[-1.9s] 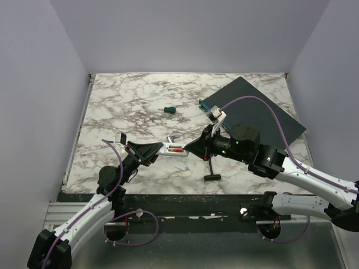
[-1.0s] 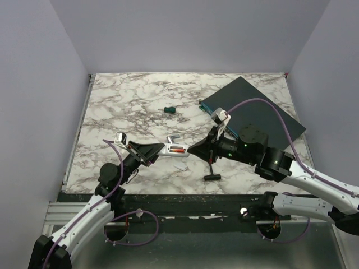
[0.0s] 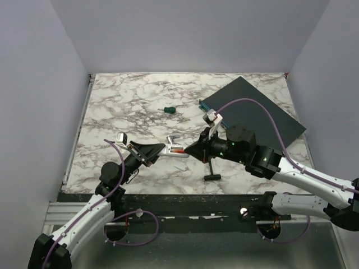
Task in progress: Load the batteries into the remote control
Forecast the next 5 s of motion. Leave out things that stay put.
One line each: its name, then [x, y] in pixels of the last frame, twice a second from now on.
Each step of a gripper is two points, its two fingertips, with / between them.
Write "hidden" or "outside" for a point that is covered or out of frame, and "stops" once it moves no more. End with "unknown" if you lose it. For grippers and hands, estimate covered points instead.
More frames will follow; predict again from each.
white remote control: [171, 150] [171, 150] [171, 150] [171, 150] [172, 149] [172, 149] [171, 148] [171, 147] [172, 149] [172, 155] [168, 158]
red and orange battery: [177, 151] [177, 151] [177, 151] [178, 151] [178, 150] [178, 151] [177, 151] [177, 150] hidden [179, 159] [175, 162]
robot's left gripper: [165, 145]/[164, 143] [165, 144]/[164, 143] [165, 144]/[164, 143] [165, 144]/[164, 143] [165, 144]/[165, 143] [166, 145]/[165, 144] [166, 141]/[166, 141] [167, 140]/[167, 140] [169, 143]/[170, 143] [167, 147]/[167, 147] [162, 155]/[163, 155]
robot's right gripper: [185, 150]/[185, 150] [185, 150]/[185, 150] [185, 150]/[185, 150] [185, 151]/[185, 150] [183, 151]/[183, 151] [182, 153]/[182, 153] [181, 153]/[181, 153] [181, 154]/[181, 154] [172, 152]/[172, 152] [182, 142]/[187, 140] [193, 121]/[206, 123]

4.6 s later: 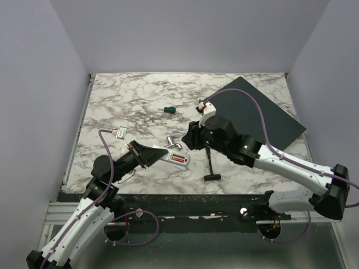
white remote control: [171, 156] [167, 159] [164, 162] [160, 165] stops
red and orange battery: [178, 159] [174, 162] [170, 166] [167, 169] stops
robot's left gripper: [166, 149]/[167, 149] [162, 157]/[163, 156] [158, 158]/[159, 158] [156, 159]/[157, 160] stops
robot's right gripper: [183, 138]/[190, 135] [190, 118]/[204, 121] [186, 107]/[199, 114] [189, 109]/[203, 118] [190, 109]/[204, 118] [191, 107]/[204, 116] [195, 104]/[207, 113] [195, 105]/[207, 112] [199, 106]/[206, 111] [199, 107]/[206, 111] [198, 112]/[205, 115]

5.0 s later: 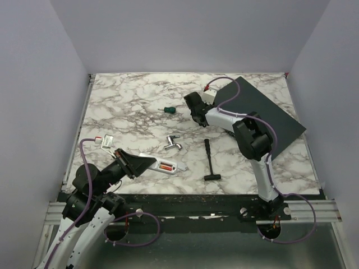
white remote control: [158, 164] [151, 162] [144, 161] [142, 161] [142, 161] [144, 163] stops
red and orange battery: [165, 167] [159, 165] [153, 163] [151, 163] [151, 163] [153, 165] stops
robot's left gripper: [154, 158]/[155, 158] [143, 156]/[144, 156] [136, 155]/[138, 156] [136, 155]/[138, 155] [136, 155]/[138, 156] [140, 158]/[142, 158] stops
robot's right gripper: [198, 112]/[205, 115] [193, 130]/[201, 129] [186, 151]/[193, 149] [188, 157]/[201, 154] [185, 153]/[199, 147] [189, 159]/[197, 149] [190, 145]/[196, 133] [196, 159]/[198, 145] [194, 157]/[195, 146] [192, 158]/[193, 149] [192, 154]/[192, 153]

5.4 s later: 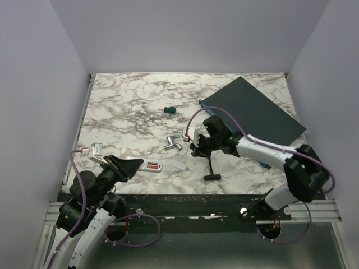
white remote control: [144, 164] [149, 162] [154, 161] [158, 160] [163, 159] [162, 159] [161, 160] [161, 161] [163, 162] stops
green battery: hidden [203, 164] [202, 160] [200, 156] [199, 152] [188, 154] [176, 158] [168, 161] [169, 162] stops
red and orange battery: [153, 166] [158, 165] [162, 164] [166, 164] [170, 163] [170, 164] [169, 165] [169, 166] [171, 167] stops
robot's left gripper: [140, 159]/[142, 159] [144, 157]/[146, 158] [155, 158]/[156, 160] [156, 163]/[157, 166] [159, 153]/[161, 154] [158, 150]/[160, 151] [157, 153]/[159, 154] [158, 155]/[160, 155] [161, 156]/[162, 156] stops
robot's right gripper: [192, 155]/[193, 154] [200, 164]/[200, 162] [204, 168]/[204, 166] [204, 167]/[203, 165] [198, 152]/[198, 151] [174, 168]/[174, 166] [168, 162]/[168, 161] [165, 160]/[165, 158] [167, 161]/[168, 159] stops

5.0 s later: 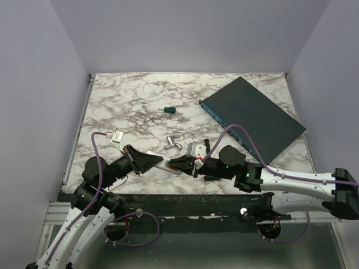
white remote control: [164, 163] [164, 163] [162, 163] [160, 164] [158, 165] [156, 166] [154, 167] [159, 164] [162, 163] stops
green battery: [171, 164] [172, 164] [170, 165] [169, 166] [167, 167] [165, 168] [163, 169] [167, 167] [170, 166] stops
red and orange battery: [172, 168] [172, 168] [170, 168] [168, 169] [166, 169] [164, 170] [163, 171] [167, 169] [169, 169] stops
robot's right gripper: [170, 162]/[170, 160] [172, 163]/[172, 161] [170, 163]/[170, 161] [168, 164]/[168, 163] [165, 166]/[165, 164] [164, 167]/[165, 166] [163, 168]/[163, 166] [168, 167]/[168, 166] [171, 168]/[171, 167] [169, 165]/[169, 163] [169, 162]/[169, 161]

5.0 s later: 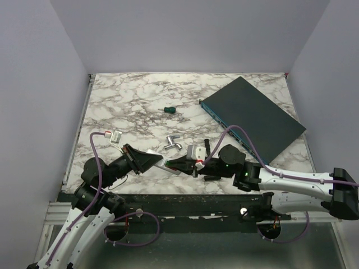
white remote control: [163, 161] [165, 161] [167, 160] [168, 161] [169, 162] [169, 163] [171, 164] [171, 165] stops
green battery: [171, 164] [172, 163] [174, 163] [175, 163] [175, 165] [176, 167] [177, 168] [177, 168] stops
red and orange battery: [171, 168] [173, 166] [174, 165] [174, 166] [174, 168] [175, 170] [176, 170] [177, 170] stops
robot's left gripper: [161, 156]/[162, 156] [162, 154]/[163, 155] [163, 154]/[163, 154] [163, 154]/[164, 155] [164, 155]/[165, 155] [166, 156]/[167, 156] [166, 157]/[167, 157] [167, 156]/[168, 156] [169, 155]/[169, 155] stops
robot's right gripper: [169, 163]/[169, 161] [171, 161]/[171, 160] [173, 161]/[174, 157] [173, 162]/[175, 154] [169, 163]/[173, 150] [171, 165]/[174, 151] [173, 167]/[176, 153] [175, 169]/[178, 155] [177, 171]/[180, 158] [179, 172]/[182, 158] [180, 162]/[188, 150]

